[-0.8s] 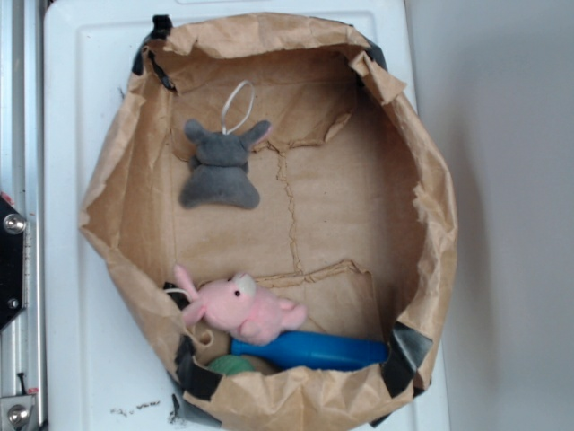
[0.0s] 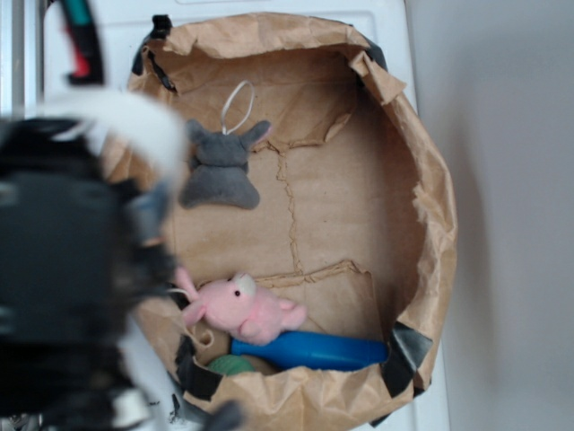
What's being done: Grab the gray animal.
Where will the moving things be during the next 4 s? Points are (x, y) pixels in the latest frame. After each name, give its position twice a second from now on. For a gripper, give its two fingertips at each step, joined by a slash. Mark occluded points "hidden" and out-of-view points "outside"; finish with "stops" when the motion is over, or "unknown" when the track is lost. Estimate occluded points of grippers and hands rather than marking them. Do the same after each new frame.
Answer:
gray plush bunny: (222, 166) hidden hidden hidden (222, 166) hidden hidden (244, 160) (240, 167)
black robot gripper: (143, 215)/(135, 314) (196, 206)/(194, 314) (248, 197)/(254, 314) (262, 193)/(278, 308) (247, 172)/(271, 274) (221, 128)/(251, 214) (205, 127)/(243, 192) (225, 141)/(257, 178) (226, 147)/(254, 181)

